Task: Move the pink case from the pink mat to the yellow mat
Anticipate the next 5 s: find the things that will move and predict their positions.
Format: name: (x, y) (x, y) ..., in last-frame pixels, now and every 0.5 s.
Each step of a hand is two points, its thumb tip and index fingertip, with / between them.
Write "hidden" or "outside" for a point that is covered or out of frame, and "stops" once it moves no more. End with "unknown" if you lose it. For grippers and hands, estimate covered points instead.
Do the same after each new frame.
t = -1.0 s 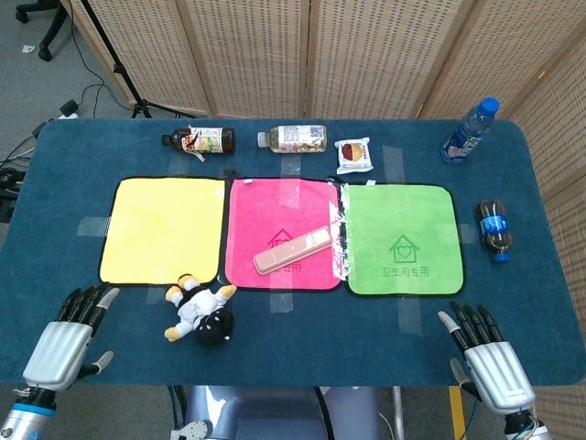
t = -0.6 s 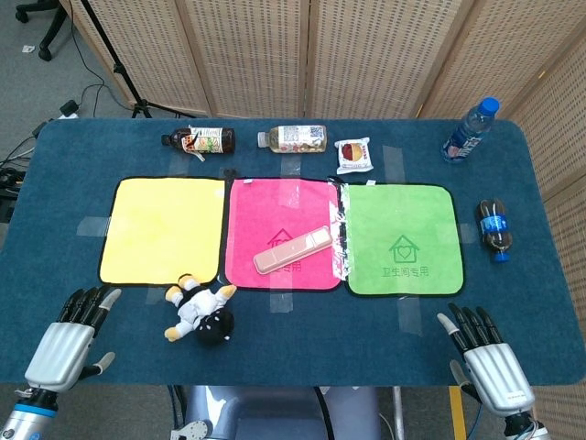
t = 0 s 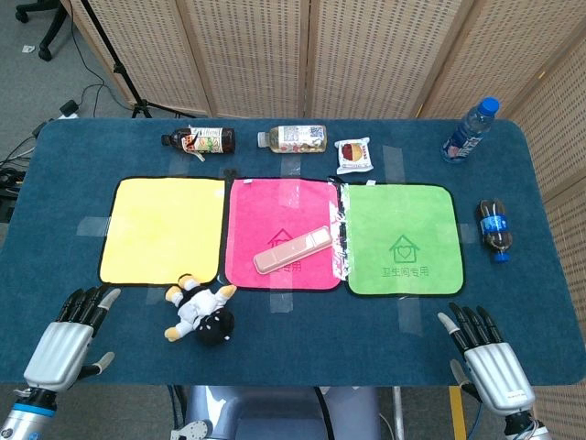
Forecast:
pink case: (293, 250) (293, 250) (293, 250) (293, 250) (293, 250) (293, 250) (293, 250) (293, 250) (289, 248) (275, 244) (253, 241)
left hand: (112, 354)/(118, 291) (120, 346)/(133, 283) (146, 299)/(177, 245) (193, 279)/(225, 238) (233, 263)/(265, 231) (269, 262)/(297, 238) (289, 261)/(310, 248) (296, 262)/(314, 256) (289, 261)/(306, 254) (272, 258)/(289, 250) (249, 255)/(266, 246)
right hand: (452, 361)/(439, 314) (451, 361)/(438, 314) (450, 361)/(436, 314) (451, 358)/(438, 313) (459, 352)/(447, 307) (465, 347)/(457, 302) (471, 343)/(464, 297) (473, 340)/(466, 294) (472, 340)/(465, 294) (469, 342)/(461, 296) (464, 344)/(455, 298)

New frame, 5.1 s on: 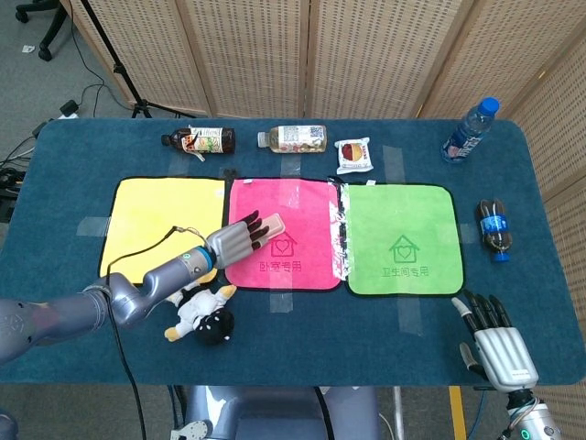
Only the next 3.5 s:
pink case: (248, 240) (226, 238) (203, 237) (185, 237) stops
left hand: (244, 254)/(261, 245) (223, 253)/(239, 242) (196, 253)/(212, 241) (170, 254)/(185, 241) (154, 249)/(169, 235) (168, 248)/(186, 233) (182, 262)/(204, 222) (162, 295)/(174, 238)
right hand: (462, 345)/(453, 299) (460, 346)/(450, 301) (457, 348)/(446, 303) (454, 350)/(443, 305) (452, 351)/(440, 306) (453, 350)/(441, 305) (456, 348)/(446, 303) (459, 345)/(451, 300)

